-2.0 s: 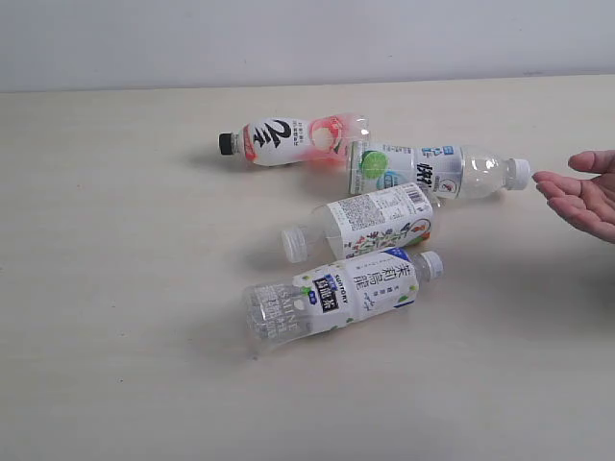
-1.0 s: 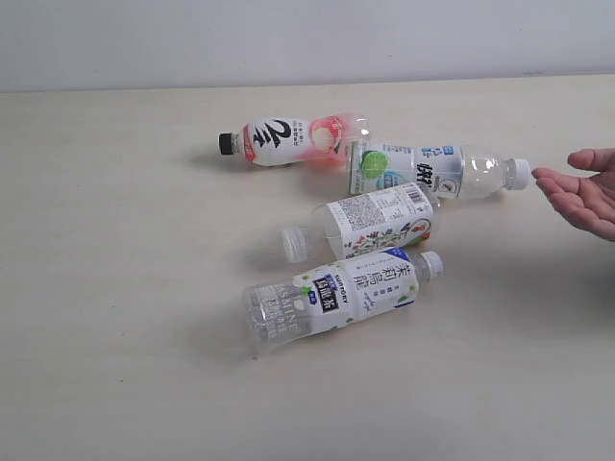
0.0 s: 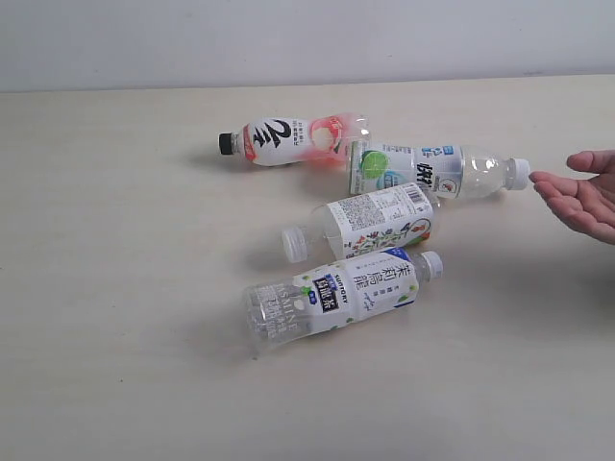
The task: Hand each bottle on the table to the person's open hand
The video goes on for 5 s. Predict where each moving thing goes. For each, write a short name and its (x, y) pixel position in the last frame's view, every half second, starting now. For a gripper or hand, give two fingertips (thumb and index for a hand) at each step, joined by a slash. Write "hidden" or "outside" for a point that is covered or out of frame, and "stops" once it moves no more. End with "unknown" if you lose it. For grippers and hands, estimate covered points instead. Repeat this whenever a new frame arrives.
pink peach drink bottle with black cap: (296, 140) (296, 140) (296, 140) (296, 140) (296, 140) (296, 140) (296, 140) (296, 139) (290, 128) (278, 110) (269, 105)
person's hand: (567, 161)/(530, 177) (564, 159)/(525, 181) (558, 152)/(522, 184) (555, 151)/(521, 184) (554, 151)/(520, 186) (553, 151)/(518, 187) (552, 152)/(517, 188) (551, 155)/(515, 190) (552, 159)/(514, 191) stops
robot's left gripper: outside outside outside (211, 43)/(211, 44) (279, 86)/(277, 122) (286, 93)/(286, 158) (294, 100)/(298, 164) (293, 113)/(294, 165) (288, 118)/(291, 161) (263, 74)/(279, 118) (244, 54)/(269, 101)

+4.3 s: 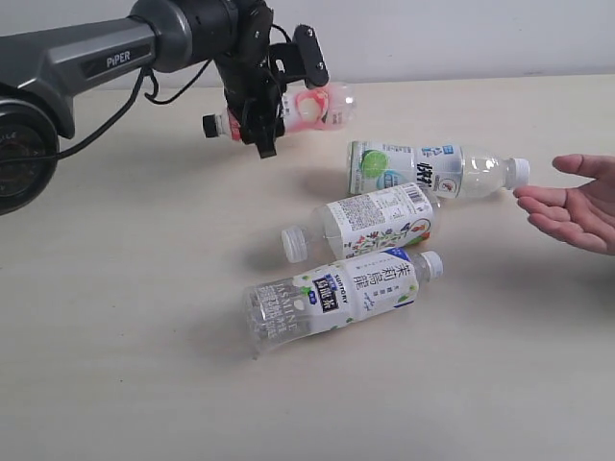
pink peach drink bottle with black cap: (282, 112) (273, 107) (264, 102) (256, 97) (310, 95) (349, 99) (485, 126) (578, 166) (571, 201) (576, 206) (586, 210)
person's hand: (553, 162)/(514, 192) (553, 163)/(514, 193) (552, 164)/(513, 193) (552, 165)/(513, 194) (551, 166)/(512, 195) (550, 167)/(511, 196) (550, 168)/(510, 196) (553, 173)/(513, 203) (558, 183)/(519, 214) (561, 187)/(521, 221) (562, 188)/(519, 226)
robot's left gripper: (274, 95)/(283, 139) (239, 58)/(262, 103) (243, 80)/(269, 130) (237, 77)/(270, 134) (305, 87)/(347, 148) (310, 88)/(359, 143) (588, 167)/outside (580, 231)/outside (579, 253)/outside (588, 261)/outside (580, 264)/outside

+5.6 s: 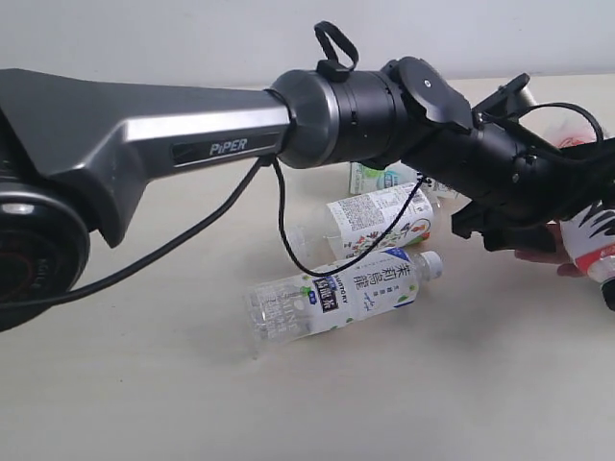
person's hand: (561, 186)/(512, 227) (567, 178)/(517, 220) outside outside outside outside outside outside (567, 140)/(561, 147) (547, 147)/(521, 155) (532, 148)/(496, 159)
robot's left gripper: (583, 261)/outside (542, 237)/outside (536, 179)/(537, 179) (338, 171)/(339, 172) (246, 161)/(246, 162) (170, 100)/(171, 100) (142, 179)/(142, 180) (230, 184)/(230, 185) (249, 196)/(271, 230) (266, 194)/(293, 244) (275, 184)/(304, 234)

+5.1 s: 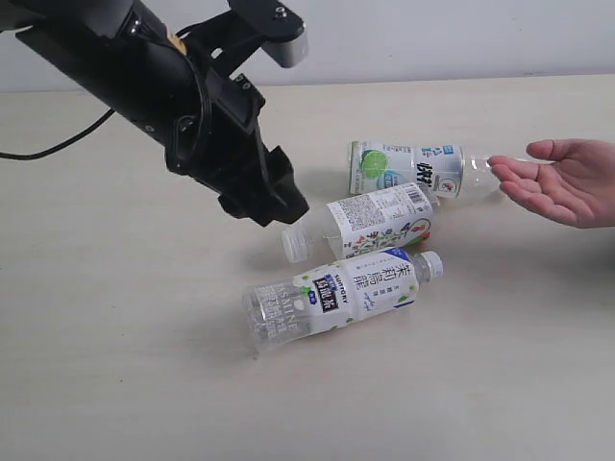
Suntory jasmine tea bottle: (340, 296) (340, 296) (340, 296) (340, 296) (340, 296) (340, 296) (340, 296) (341, 299) (343, 307) stops
person's hand: (528, 149)/(489, 160) (527, 150)/(489, 161) (526, 150)/(488, 160) (524, 151)/(487, 159) (522, 152)/(486, 160) (520, 153)/(484, 161) (518, 155)/(480, 164) (517, 156)/(478, 165) stops
robot's left gripper: (288, 175)/(317, 226) (319, 213)/(346, 269) (317, 242)/(341, 294) (318, 244)/(341, 296) (311, 264)/(334, 328) (317, 269)/(341, 333) (318, 269)/(341, 334) (310, 285)/(330, 351) (323, 290)/(346, 356) (327, 298)/(357, 365) (323, 301)/(359, 365)

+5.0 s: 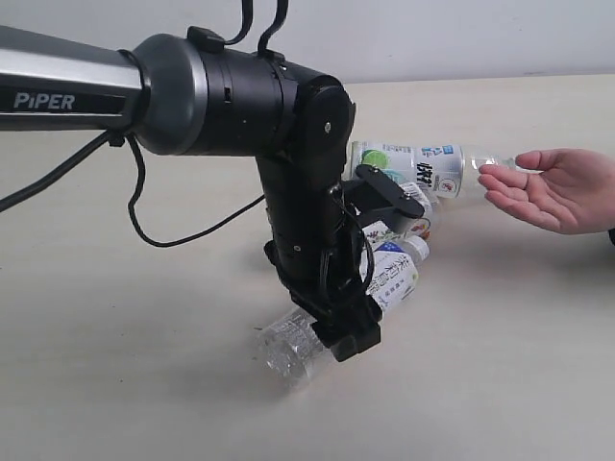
Suntory jasmine tea bottle: (343, 311) (347, 312) (336, 322) (387, 265) (440, 221) (497, 196) (554, 170) (561, 180) (567, 191) (569, 196) (595, 174)
person's hand: (516, 159)/(480, 169) (516, 159)/(478, 169) (512, 159)/(474, 169) (512, 164)/(477, 174) (516, 167)/(481, 178) (525, 169)/(488, 181) (533, 171)/(495, 184) (540, 174)/(502, 192) (545, 173)/(506, 195) (550, 171)/(514, 197) (577, 139)/(529, 167)
robot's left gripper: (323, 299)/(360, 364) (313, 321)/(342, 372) (299, 330)/(328, 382) (320, 285)/(360, 333) (442, 233)/(506, 268) (586, 188)/outside (576, 231)/outside (582, 242)/outside (573, 243)/outside (563, 253)/outside (512, 189)/(582, 184)

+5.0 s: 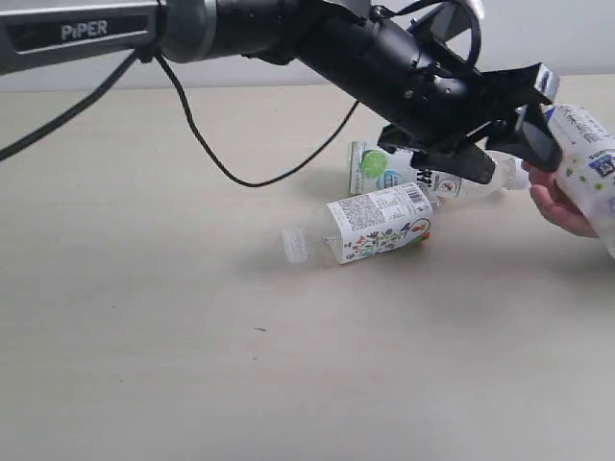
person's hand: (577, 139)/(529, 167) outside outside outside (536, 154)/(520, 152) (523, 165)/(482, 174) (522, 167)/(478, 179) (522, 169)/(478, 181) (521, 171)/(478, 183) stops
robot's left gripper: (512, 189)/(582, 184) (443, 178)/(444, 179) (377, 115)/(377, 115) (330, 53)/(331, 54) (309, 88)/(310, 89) (312, 97)/(312, 98) (315, 95)/(316, 96) (312, 29)/(313, 30) (307, 84)/(307, 84) (365, 143)/(388, 188) (351, 172)/(374, 230)

